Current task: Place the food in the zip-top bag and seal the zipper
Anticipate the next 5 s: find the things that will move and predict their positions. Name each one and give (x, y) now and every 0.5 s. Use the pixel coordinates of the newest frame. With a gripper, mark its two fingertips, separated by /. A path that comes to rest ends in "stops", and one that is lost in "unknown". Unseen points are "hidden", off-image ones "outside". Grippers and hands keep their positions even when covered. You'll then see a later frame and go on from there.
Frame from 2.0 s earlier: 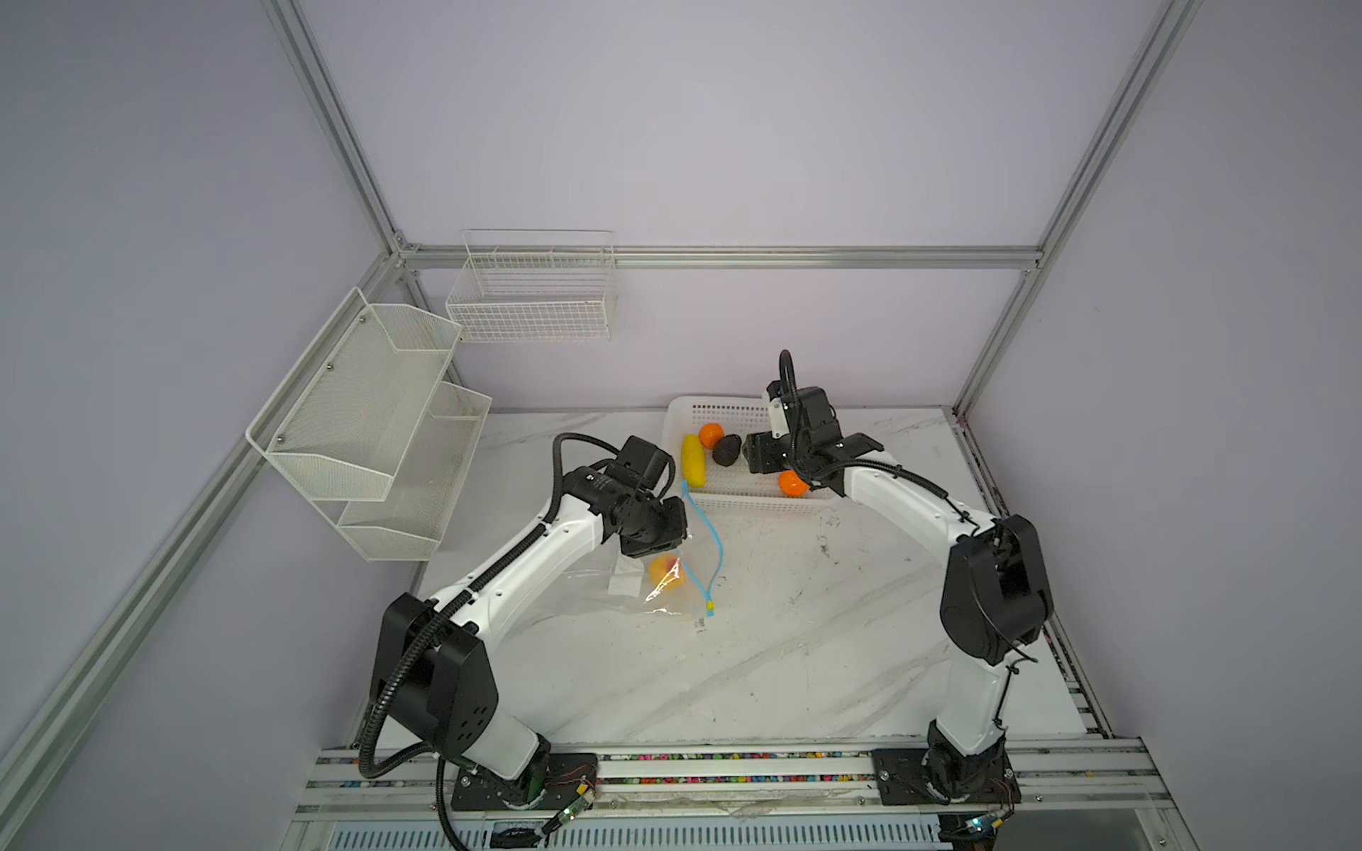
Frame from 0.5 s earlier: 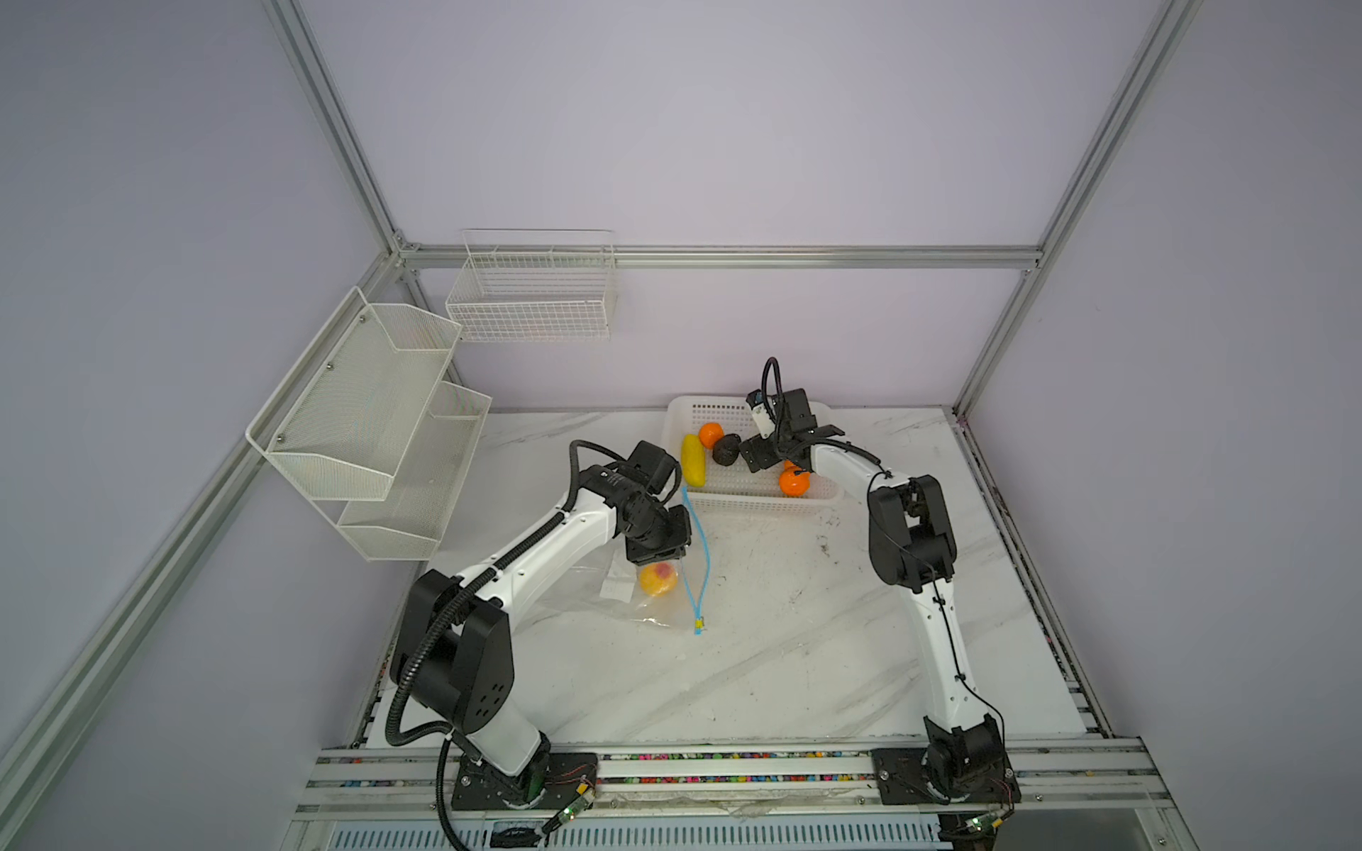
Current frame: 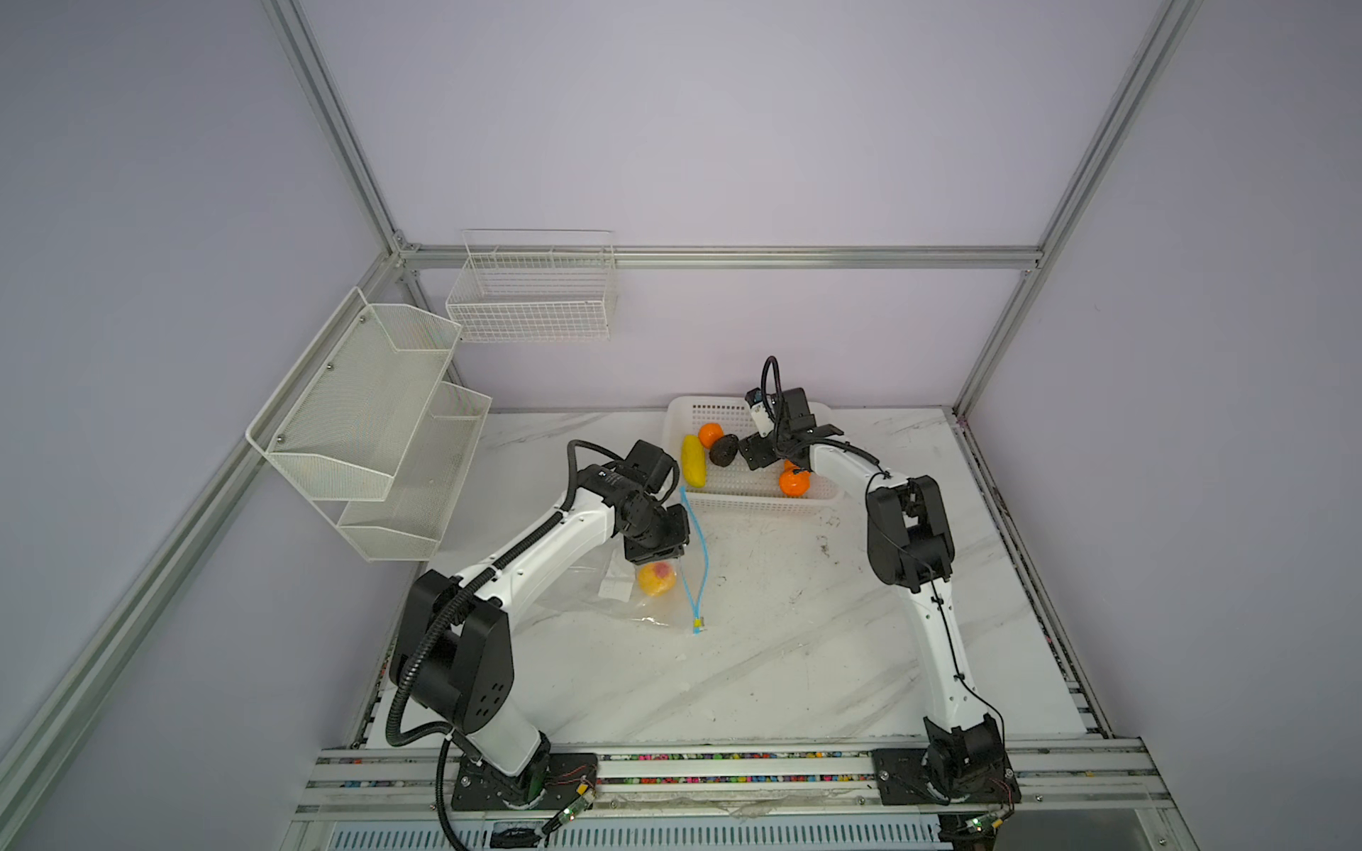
cream-coloured pear: hidden hidden hidden hidden hidden (743, 451) (718, 491) (709, 517) (707, 526) stops
robot's left gripper: (682, 553)/(683, 552) (682, 553)/(683, 552) (682, 553)/(683, 552) (682, 553)/(684, 552) (685, 546)/(687, 545) (685, 540)/(686, 539) (685, 538)/(686, 538) (686, 536)/(687, 536) (687, 530)/(688, 530) (685, 519)/(686, 518) (684, 518)/(685, 518)
robot's right gripper: (740, 451)/(770, 435) (740, 444)/(769, 431) (740, 439)/(769, 428) (741, 424)/(771, 415) (741, 426)/(768, 422) (727, 445)/(749, 446) (697, 486)/(714, 492) (694, 504)/(710, 513) (693, 513)/(708, 522) stops

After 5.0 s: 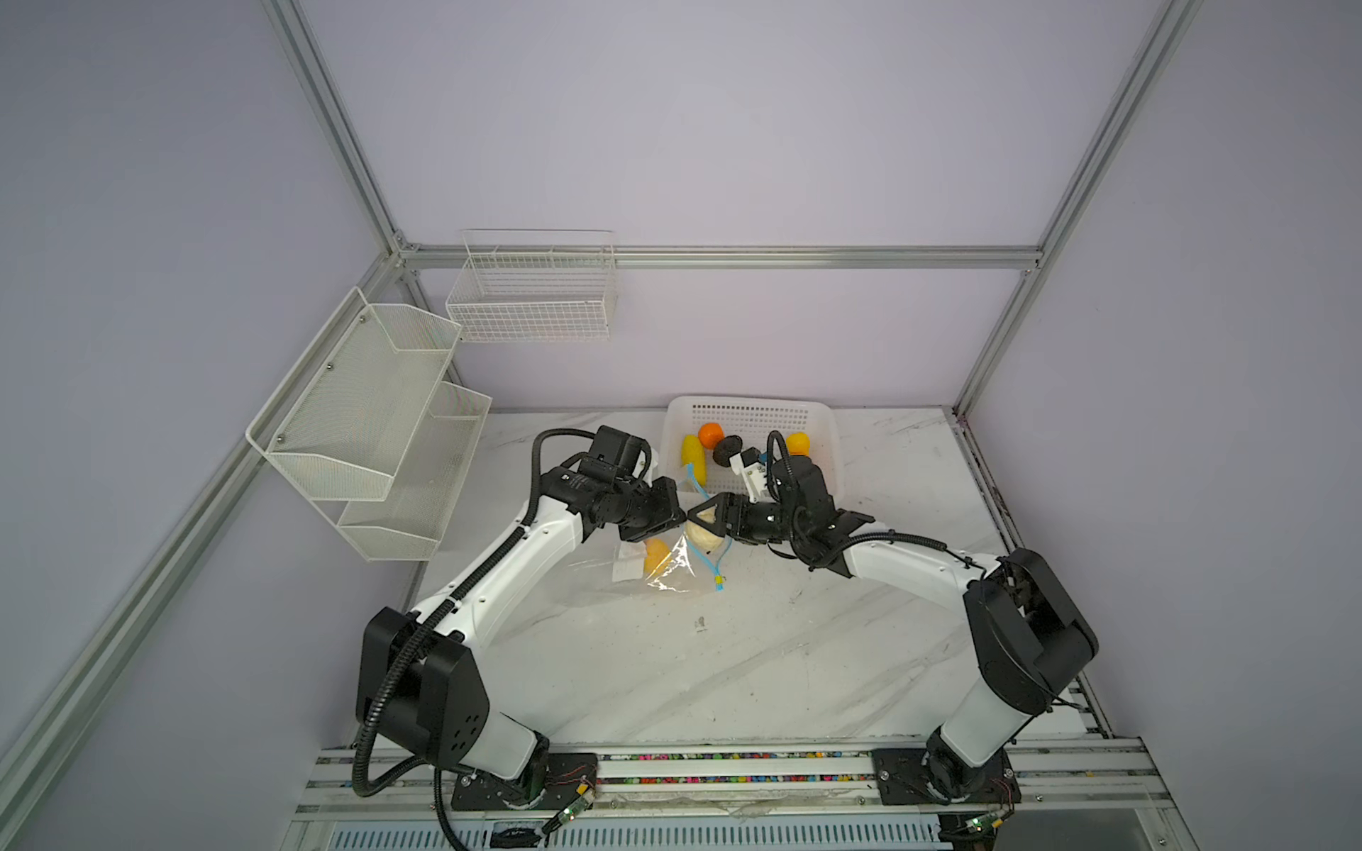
yellow-red peach: (660, 557) (653, 560) (589, 579) stops
cream-coloured pear: (702, 530) (668, 560) (626, 566) stops
robot's right gripper: (689, 516)/(710, 523) (686, 517)/(712, 524) (690, 510)/(714, 516) (712, 503)/(742, 504) (744, 461)/(778, 464) (771, 464)/(810, 462) (773, 477)/(814, 473) (773, 489)/(809, 484) (773, 486)/(806, 482) (772, 477)/(802, 473) (768, 465)/(798, 461)

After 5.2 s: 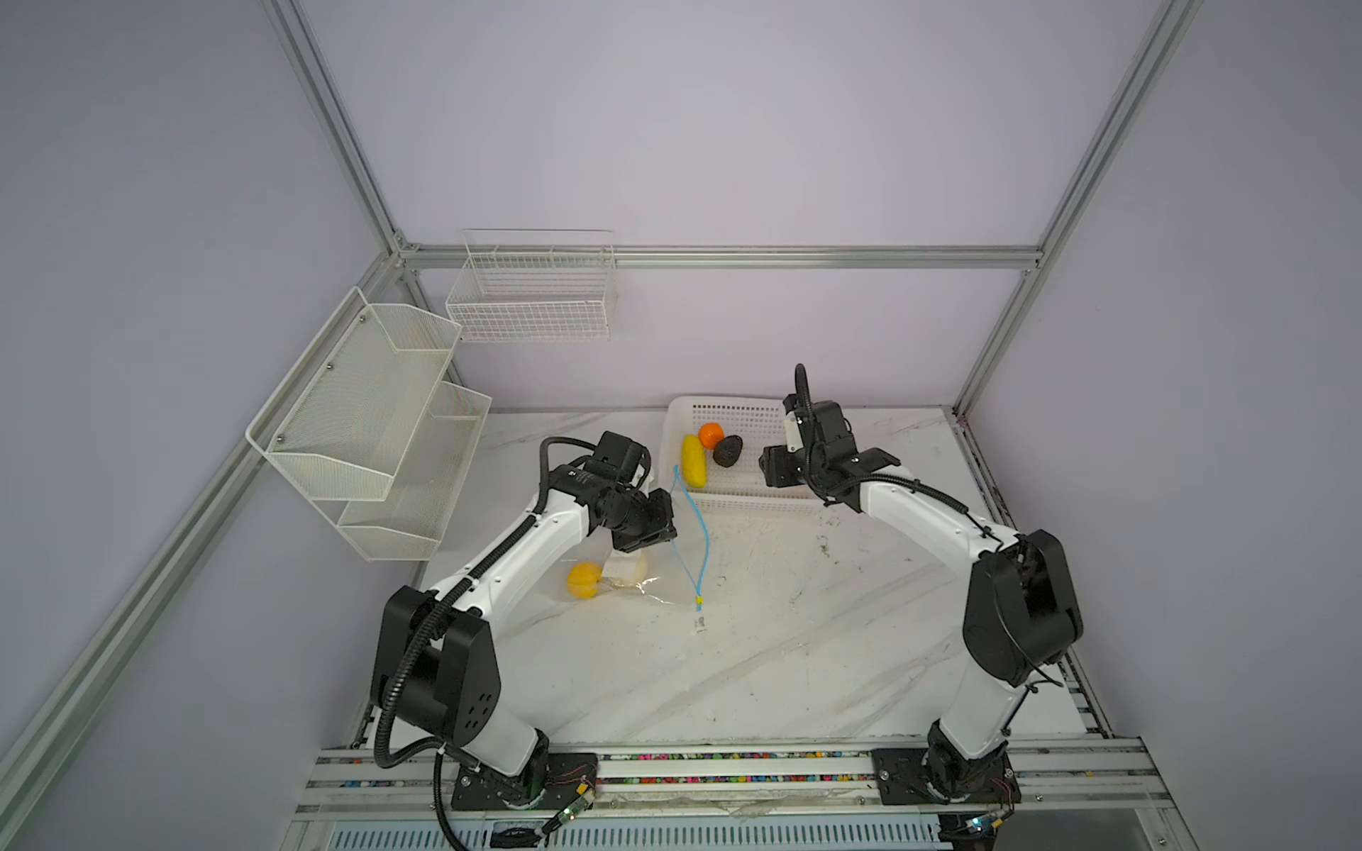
orange: hidden (728, 509) (698, 532) (698, 533) (690, 540) (660, 545) stops
robot's right gripper: (760, 463)/(790, 459) (713, 518)/(736, 505) (683, 537)/(704, 522) (683, 540)/(704, 525) (681, 547)/(704, 530) (680, 547)/(707, 528) (697, 504)/(729, 486) (723, 463)/(760, 457) (715, 455)/(750, 452) (707, 451)/(743, 448) (717, 436)/(754, 436)

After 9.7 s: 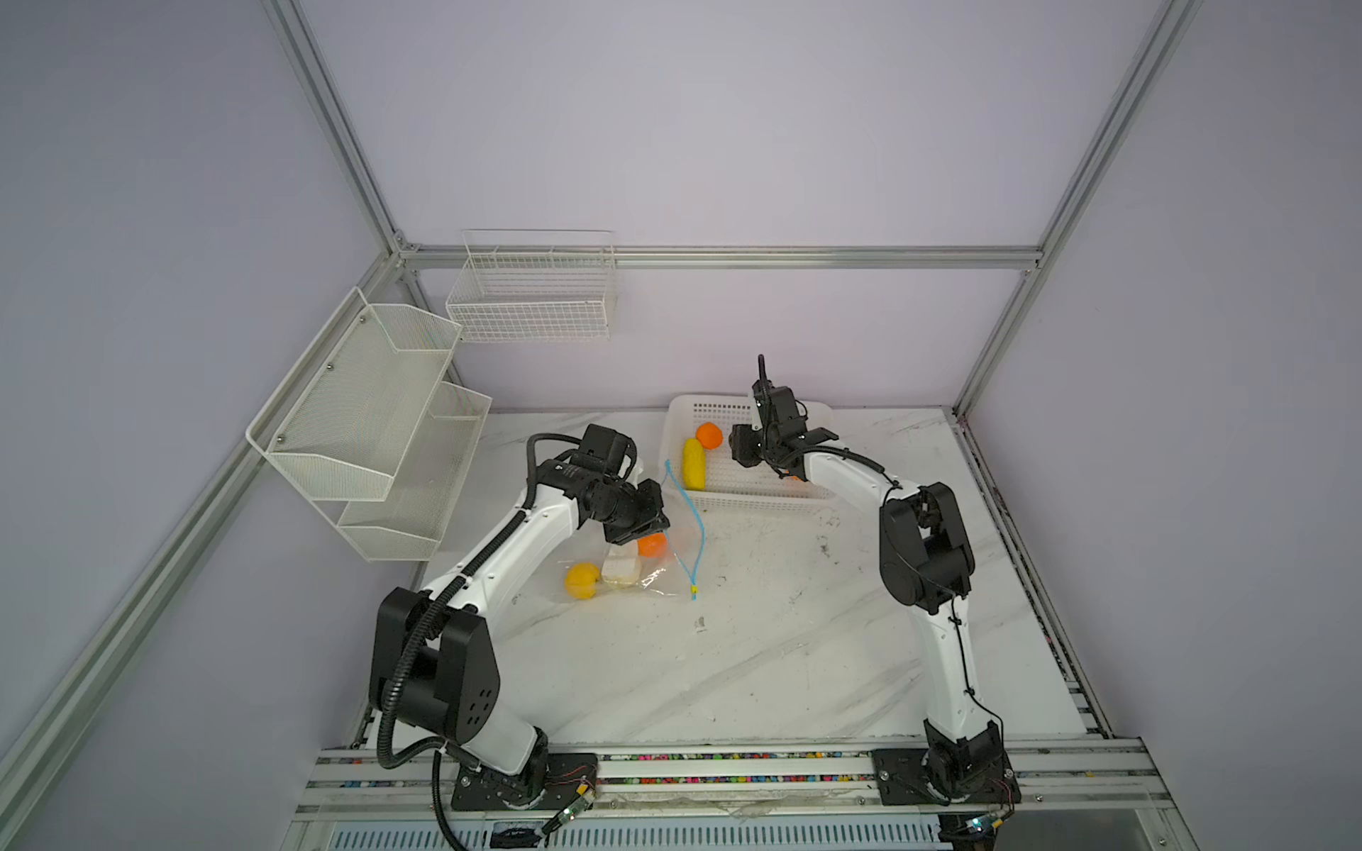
dark avocado: (743, 445) (749, 455) (712, 486) (689, 507) (670, 540) (654, 562) stops
white plastic basket: (751, 449) (751, 449) (751, 449) (751, 449) (751, 449) (751, 449) (751, 449) (751, 449) (753, 450) (765, 455) (777, 457)
robot's right gripper: (731, 438)/(757, 438) (732, 448)/(756, 449) (678, 487)/(699, 485) (674, 500)/(695, 500) (676, 504)/(699, 503) (673, 500)/(700, 498) (711, 460)/(743, 459) (714, 467)/(745, 465) (779, 468)/(812, 470) (808, 470)/(842, 474) (831, 458)/(866, 463)

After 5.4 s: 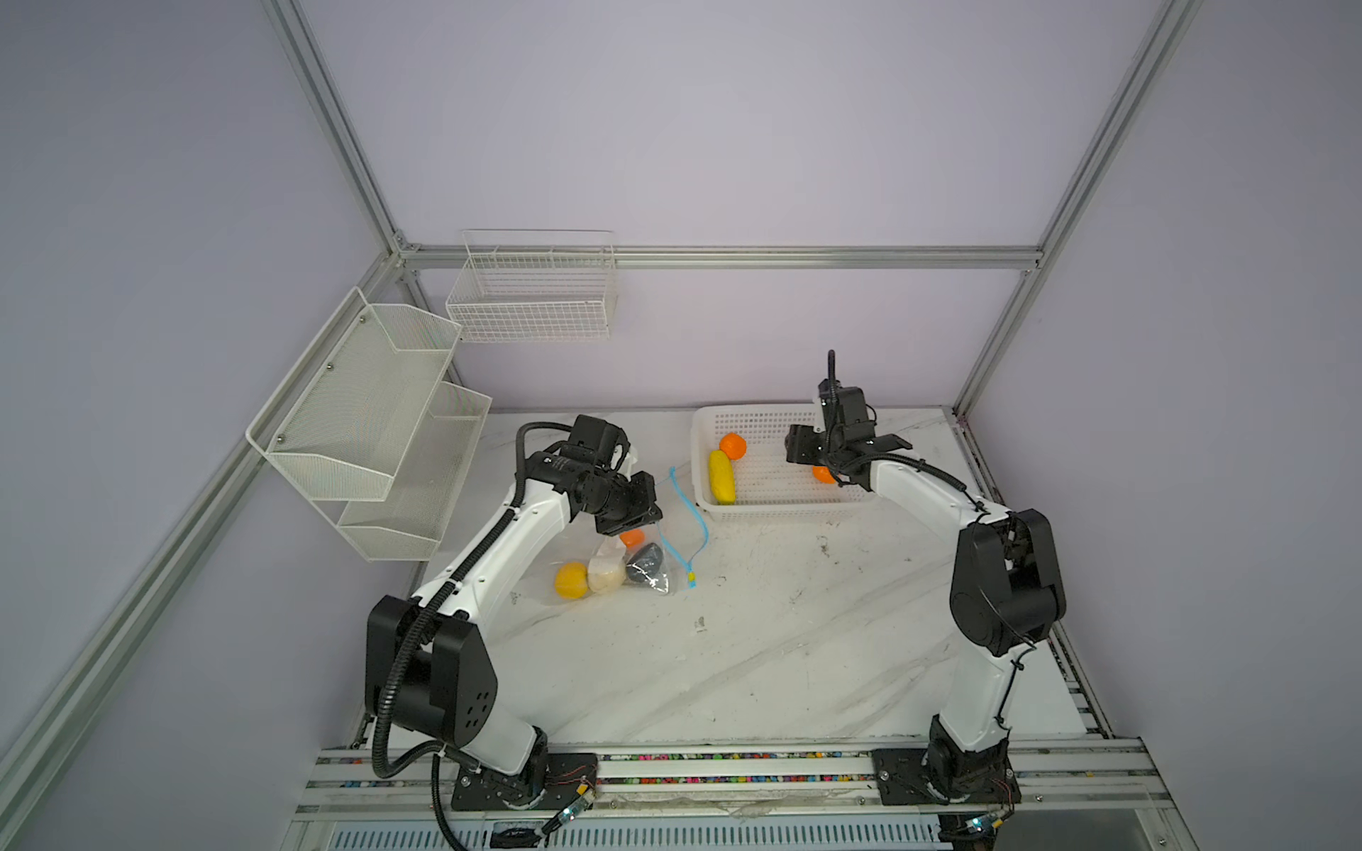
robot's right gripper: (786, 441)/(818, 443) (717, 456)/(745, 454) (706, 469)/(733, 467) (709, 474)/(732, 472) (710, 473)/(733, 472) (712, 458)/(735, 456) (713, 467)/(740, 464) (714, 474)/(738, 471) (717, 473)/(738, 469) (717, 470)/(738, 466) (720, 453)/(742, 450)

